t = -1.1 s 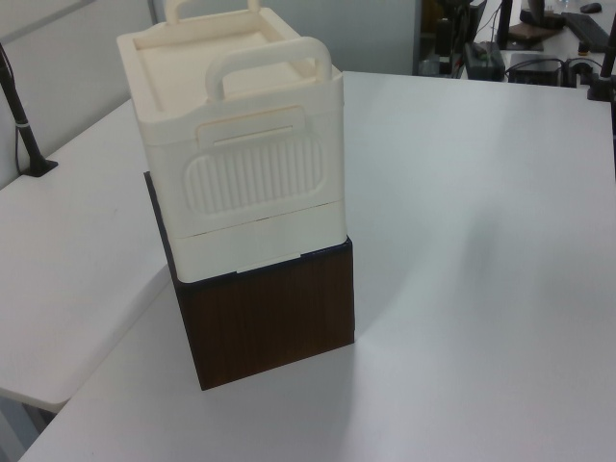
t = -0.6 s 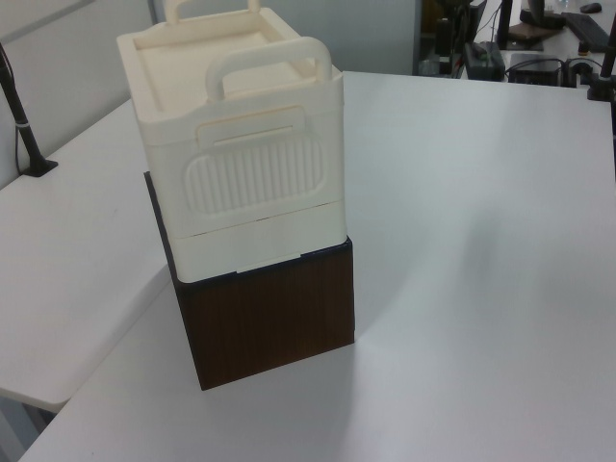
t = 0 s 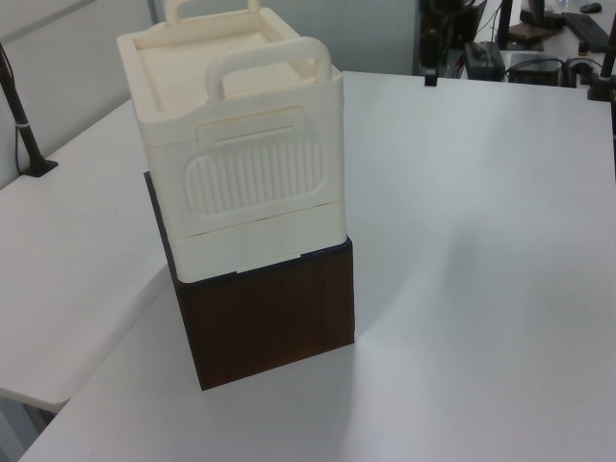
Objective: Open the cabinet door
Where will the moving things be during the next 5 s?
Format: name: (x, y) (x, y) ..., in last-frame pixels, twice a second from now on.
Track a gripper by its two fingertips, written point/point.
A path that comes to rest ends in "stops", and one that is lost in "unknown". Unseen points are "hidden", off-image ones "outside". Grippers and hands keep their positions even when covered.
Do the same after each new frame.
cream plastic cabinet door: hidden hidden hidden hidden hidden hidden hidden (316, 124) (340, 110) (353, 100) (359, 93)
gripper: (441, 67)/(431, 87) (404, 96)/(405, 118) (369, 115)/(378, 140) (348, 119)/(361, 145) (342, 126)/(358, 152) (342, 141)/(350, 152) (344, 144)/(346, 148) (351, 144)/(353, 148) (399, 114)/(406, 124) (429, 31)/(442, 47) (430, 37)/(450, 51)

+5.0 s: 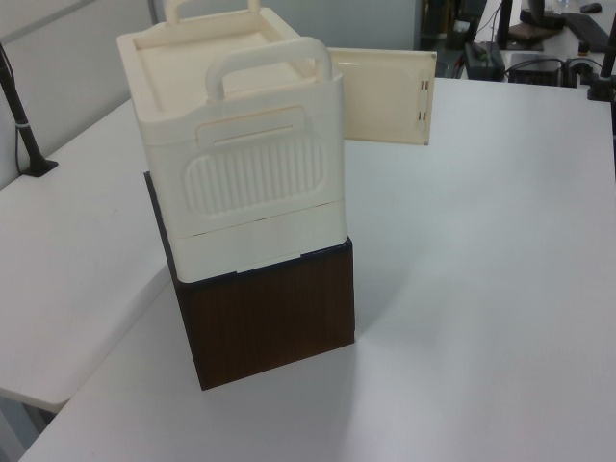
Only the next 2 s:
cream plastic cabinet door: (359, 93) (359, 90) (348, 74) (343, 71) (351, 76)
gripper: (430, 36)/(450, 51) (422, 58)/(441, 73) (424, 45)/(432, 60) (439, 52)/(438, 71) (448, 49)/(443, 68)

